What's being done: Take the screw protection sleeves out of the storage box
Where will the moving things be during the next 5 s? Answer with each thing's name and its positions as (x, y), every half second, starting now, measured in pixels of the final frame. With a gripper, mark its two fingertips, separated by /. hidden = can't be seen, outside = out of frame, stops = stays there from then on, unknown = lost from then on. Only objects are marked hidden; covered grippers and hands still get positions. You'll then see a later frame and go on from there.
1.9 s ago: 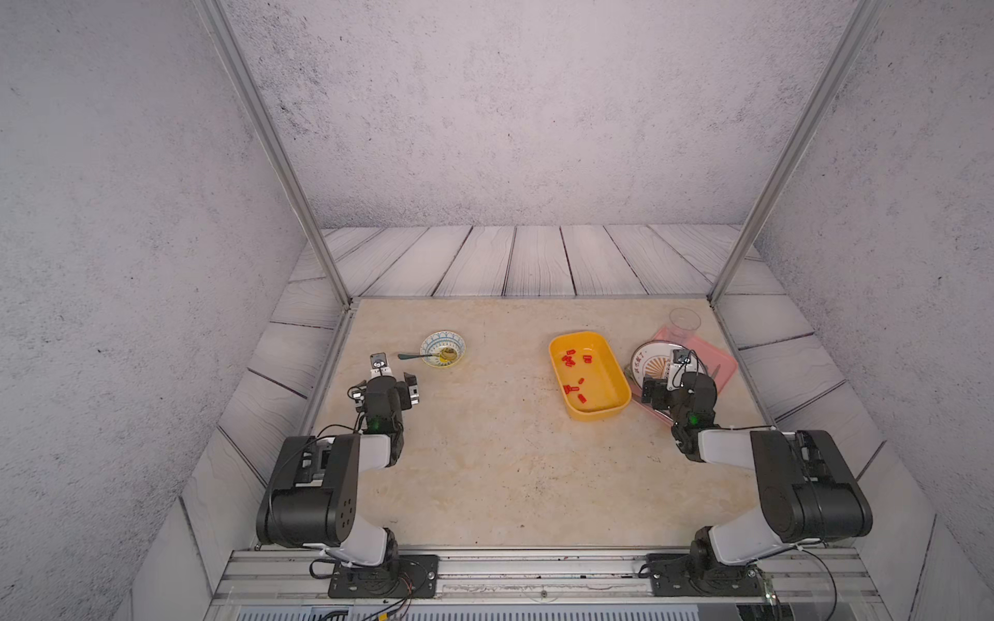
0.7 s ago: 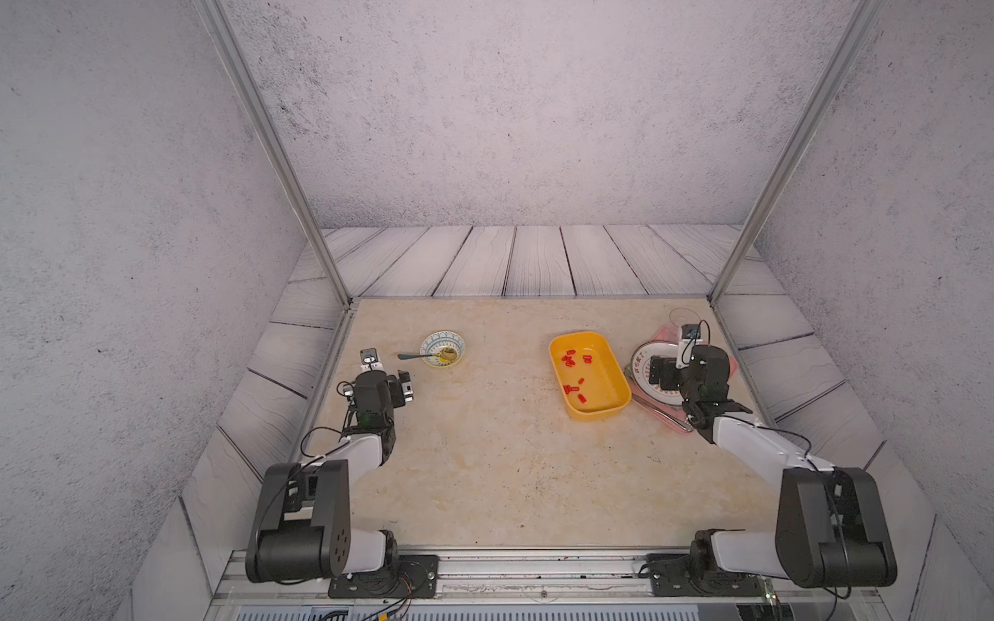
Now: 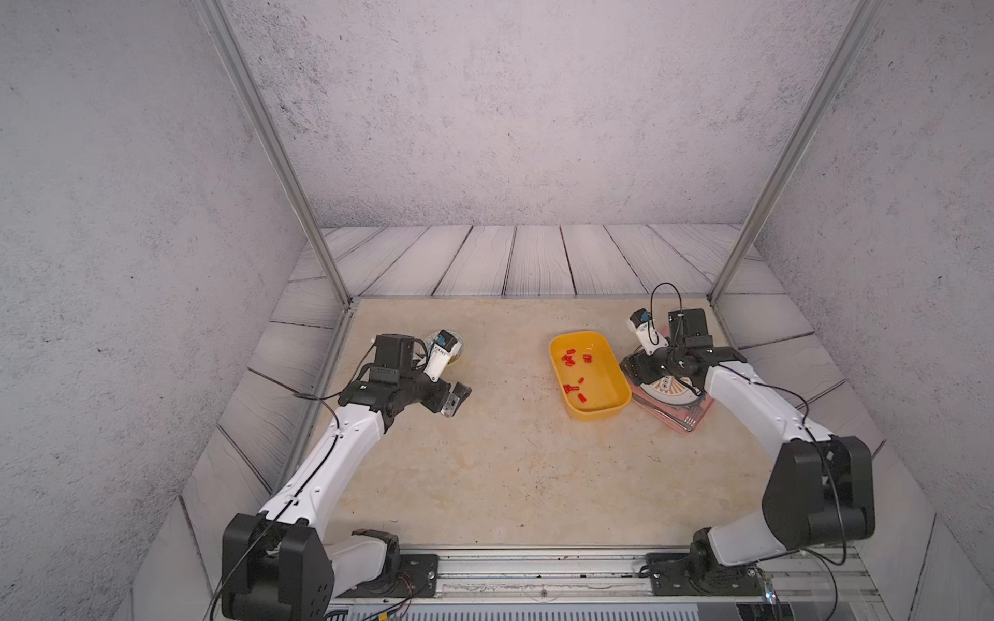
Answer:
yellow storage box: (589, 374) (589, 374) (590, 380) (597, 400) (591, 410) (574, 411) (562, 415) stops
red screw sleeve: (581, 382) (581, 382) (579, 387) (569, 399) (560, 408) (554, 416) (545, 422) stops
red screw sleeve: (581, 397) (581, 397) (587, 407) (585, 424) (572, 431) (555, 428) (543, 429) stops
red screw sleeve: (573, 388) (573, 388) (576, 391) (566, 403) (556, 411) (548, 415) hidden hidden hidden hidden hidden
red screw sleeve: (570, 363) (570, 363) (568, 368) (568, 390) (559, 398) (545, 392) (541, 391) hidden hidden hidden hidden
red screw sleeve: (567, 390) (567, 390) (570, 394) (562, 403) (551, 404) (537, 397) (534, 393) hidden hidden hidden hidden
red screw sleeve: (570, 352) (570, 352) (567, 360) (571, 386) (565, 395) (552, 389) (548, 388) hidden hidden hidden hidden
red screw sleeve: (587, 359) (587, 359) (586, 362) (584, 381) (576, 389) (565, 386) (560, 389) hidden hidden hidden hidden
robot's left gripper: (437, 370)/(468, 391) (447, 380)/(477, 405) (447, 382)/(476, 408) (448, 385)/(476, 412) (453, 388)/(479, 417) (465, 386)/(490, 412) (505, 383)/(523, 408) (545, 401)/(548, 425) (541, 416)/(540, 430) (540, 418)/(538, 428) (542, 415)/(540, 422)
robot's right gripper: (621, 367)/(646, 355) (615, 367)/(625, 364) (617, 372)/(620, 371) (623, 382)/(626, 381) (614, 395)/(616, 394) (595, 403)/(598, 403) (585, 416)/(595, 414) (605, 392)/(618, 392) (630, 375)/(643, 377) stops

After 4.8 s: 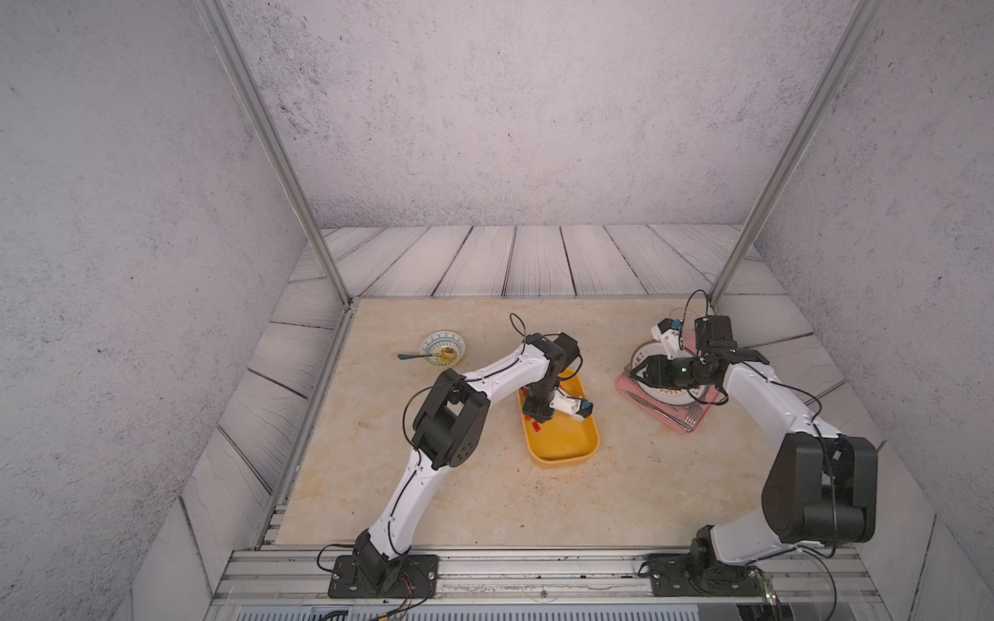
robot's left gripper: (543, 413)/(540, 422) (541, 415)/(539, 421) (547, 413)/(546, 415) (505, 376)/(506, 378) (483, 391)/(485, 393) (481, 391)/(487, 400) (487, 379)/(498, 396) (518, 398)/(522, 417) (541, 408)/(538, 423) stops
robot's right gripper: (632, 374)/(644, 376) (635, 373)/(647, 376) (637, 373)/(648, 376) (628, 377)/(640, 378) (584, 422)/(596, 403) (573, 431)/(586, 407) (572, 425)/(585, 402) (565, 404)/(581, 383) (602, 386)/(620, 371) stops

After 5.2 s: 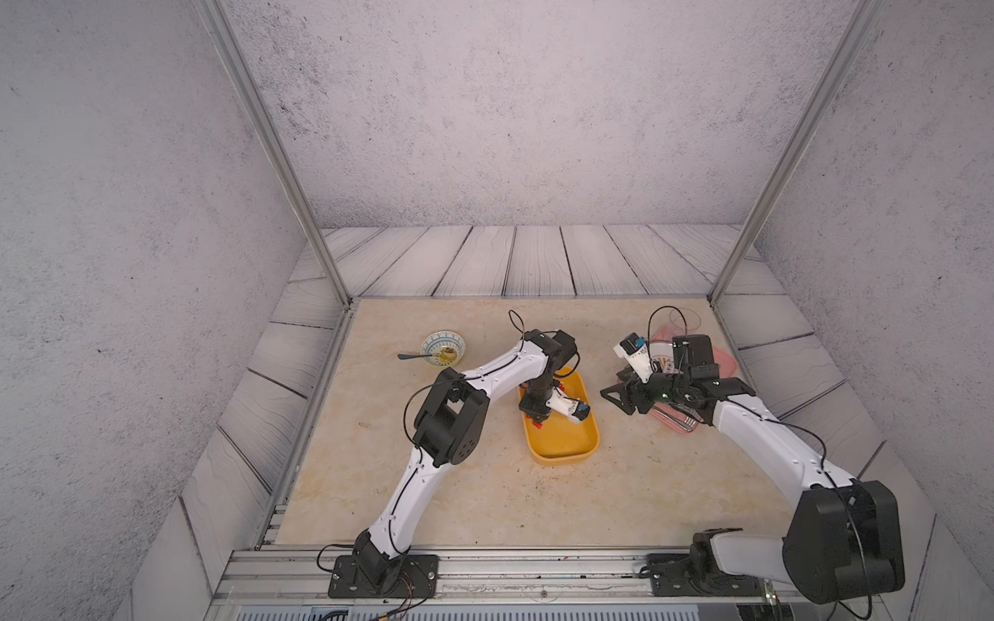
red screw sleeve: (537, 424) hidden hidden hidden hidden (508, 394) hidden hidden hidden (477, 404) hidden
robot's left gripper: (542, 412)/(538, 421) (541, 414)/(536, 423) (541, 417)/(536, 426) (540, 421)/(539, 423) (548, 408)/(547, 409) (506, 393)/(506, 393) (478, 401)/(478, 403) (477, 399)/(478, 404) (486, 386)/(489, 399) (534, 388)/(533, 403) (538, 395)/(537, 411)
robot's right gripper: (602, 393)/(618, 376) (602, 393)/(619, 376) (603, 393)/(619, 377) (605, 392)/(621, 377) (609, 391)/(626, 376) (589, 393)/(605, 388) (584, 405)/(598, 401) (584, 404)/(598, 400) (586, 400)/(602, 394) (637, 368)/(657, 366) (639, 365)/(659, 365)

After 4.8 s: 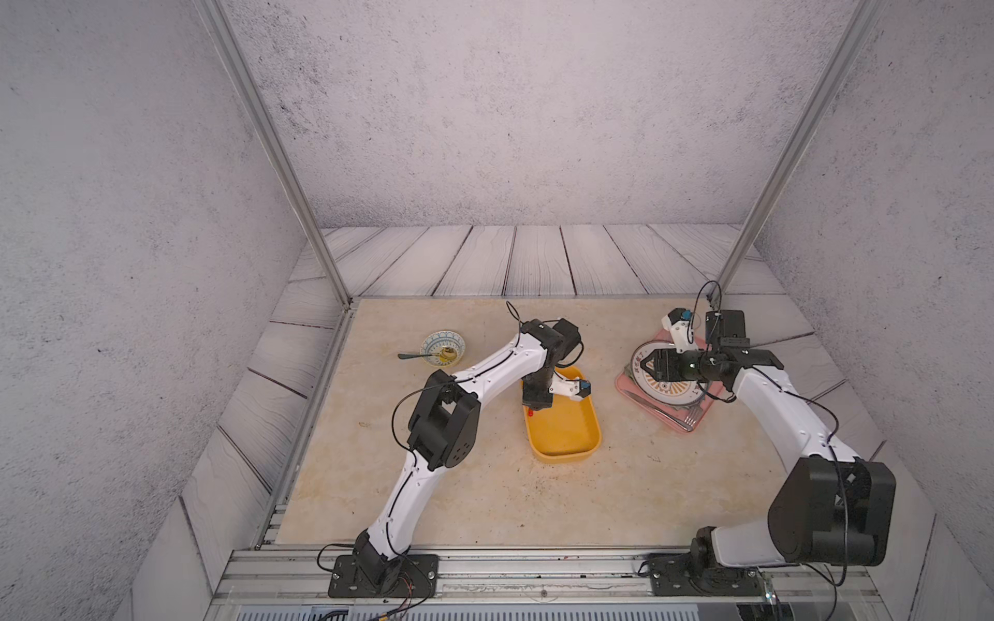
red screw sleeve: (530, 411) hidden hidden hidden hidden hidden hidden hidden hidden (467, 401) hidden
robot's left gripper: (536, 393)/(535, 409) (536, 398)/(534, 415) (532, 403)/(531, 418) (530, 406)/(529, 415) (532, 406)/(530, 413) (536, 395)/(536, 404) (471, 392)/(473, 400) (467, 394)/(470, 401) (467, 392)/(471, 404) (485, 374)/(492, 388) (529, 385)/(533, 400)
robot's right gripper: (640, 365)/(660, 364) (639, 365)/(659, 365) (640, 364)/(660, 364) (642, 365)/(661, 366) (643, 365)/(662, 366) (643, 365)/(662, 366) (643, 365)/(661, 366) (636, 368)/(654, 367) (580, 404)/(594, 392) (579, 408)/(592, 394) (620, 376)/(638, 369)

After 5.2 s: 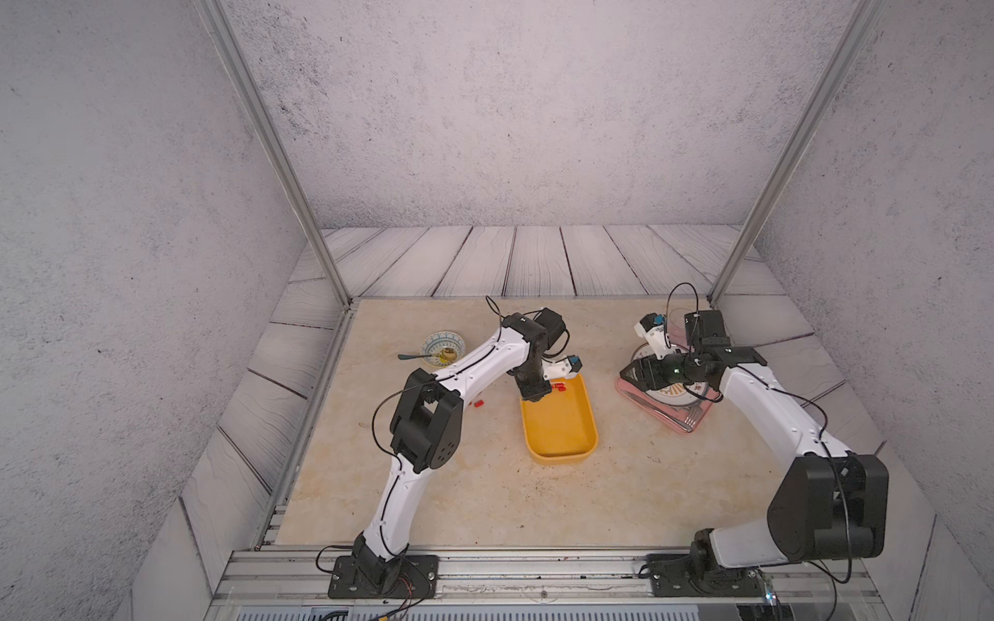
robot's left gripper: (532, 389)/(536, 400) (535, 383)/(539, 391) (535, 382)/(539, 390) (535, 387)/(538, 394) (536, 388)/(537, 390) (538, 384)/(538, 384) (528, 385)/(528, 386) (463, 386)/(464, 387) (466, 384)/(468, 386) (463, 383)/(471, 391) (494, 376)/(504, 388)

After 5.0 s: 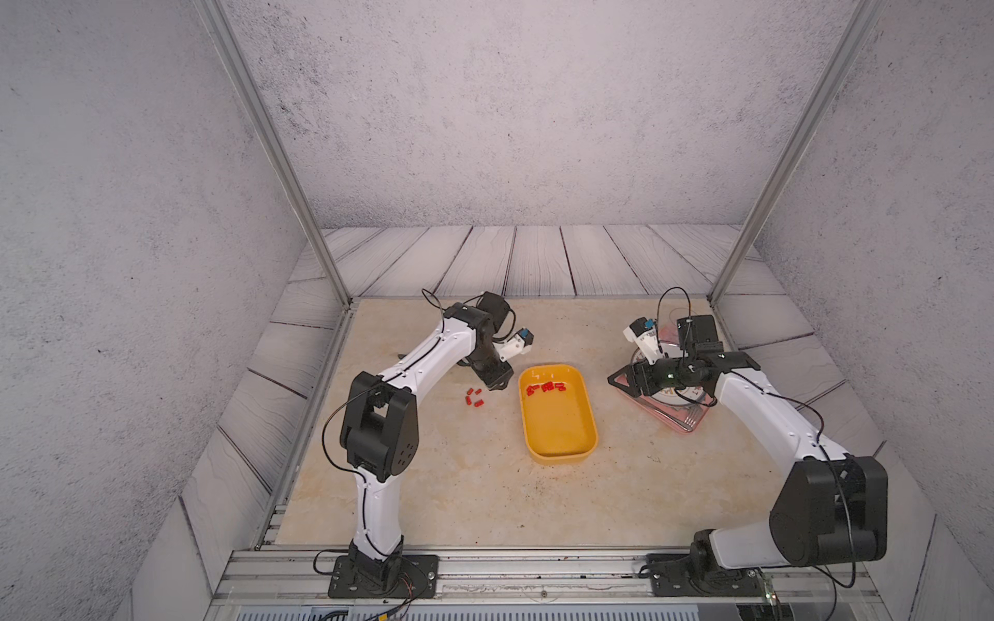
robot's left gripper: (494, 376)/(504, 388) (535, 382)/(542, 395) (545, 385)/(548, 394) (543, 383)/(547, 393) (543, 386)/(546, 394) (545, 390)/(546, 393) (542, 387)/(543, 390) (540, 382)/(542, 389) (535, 382)/(537, 389) (536, 386)/(538, 392) (540, 390)/(541, 391)

